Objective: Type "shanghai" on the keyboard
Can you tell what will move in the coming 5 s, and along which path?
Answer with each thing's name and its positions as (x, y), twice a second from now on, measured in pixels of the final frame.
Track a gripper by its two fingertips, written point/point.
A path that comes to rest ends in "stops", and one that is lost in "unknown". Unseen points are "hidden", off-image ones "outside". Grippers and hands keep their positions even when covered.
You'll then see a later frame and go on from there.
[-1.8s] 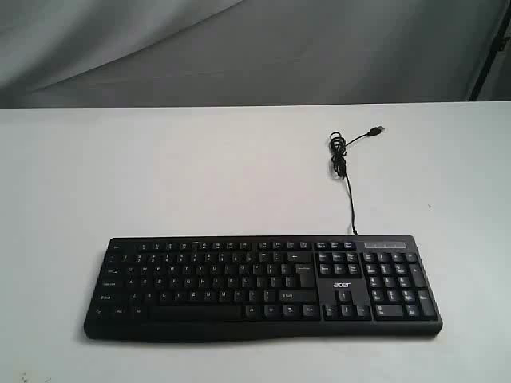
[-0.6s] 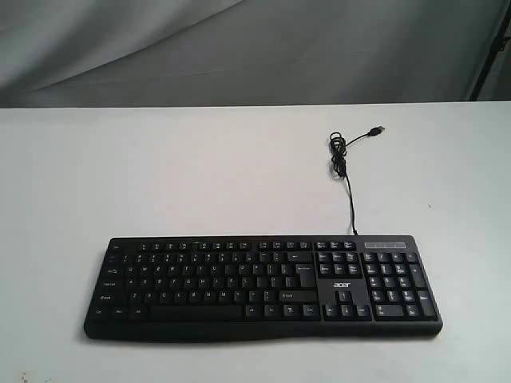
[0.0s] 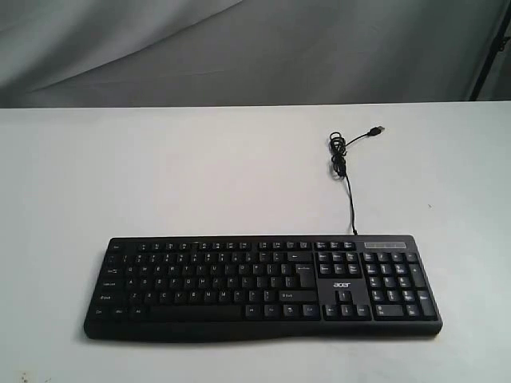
robot's right gripper: outside outside (202, 127)/(202, 127) (123, 219)/(123, 219) (151, 243)/(151, 243) (132, 254)/(132, 254) (131, 270)/(131, 270) (136, 277)/(136, 277) (138, 278)/(138, 278) (202, 262)/(202, 262) (192, 264)/(192, 264)

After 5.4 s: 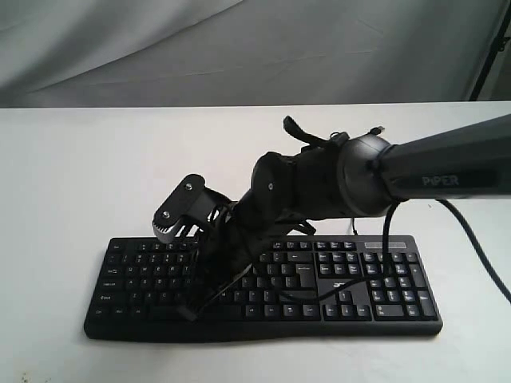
robot's right gripper: (197, 279)/(197, 279) (197, 283)/(197, 283) (147, 244)/(147, 244) (115, 272)/(115, 272) (122, 276)/(122, 276) (121, 277)/(121, 277) (121, 285)/(121, 285) (147, 246)/(147, 246) (197, 278)/(197, 278) (202, 293)/(202, 293) (202, 292)/(202, 292)

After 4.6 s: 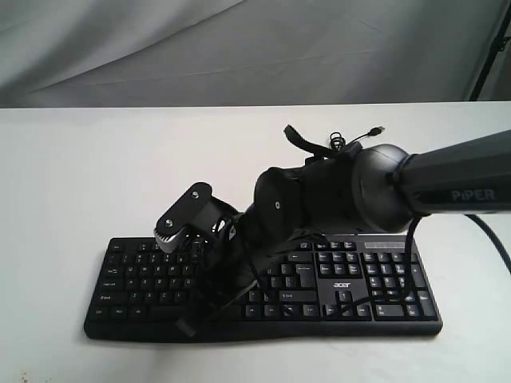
robot's right gripper: (202, 293)/(202, 293) (202, 295)/(202, 295) (180, 262)/(180, 262) (177, 273)/(177, 273) (180, 281)/(180, 281) (180, 279)/(180, 279) (197, 269)/(197, 269) (194, 273)/(194, 273) (196, 282)/(196, 282) (160, 253)/(160, 253) (118, 272)/(118, 272)

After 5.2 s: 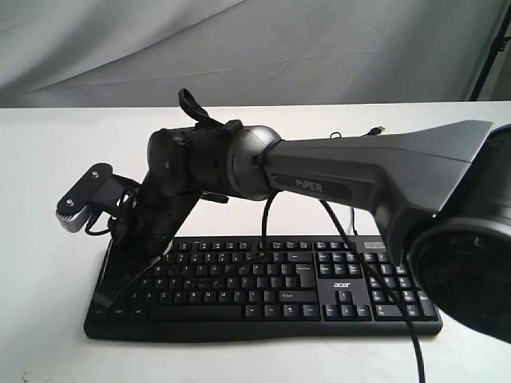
robot's right gripper: (119, 273)/(119, 273) (122, 279)/(122, 279) (124, 284)/(124, 284) (154, 246)/(154, 246) (219, 259)/(219, 259) (219, 268)/(219, 268) (223, 268)/(223, 268) (223, 239)/(223, 239) (230, 52)/(230, 52) outside outside

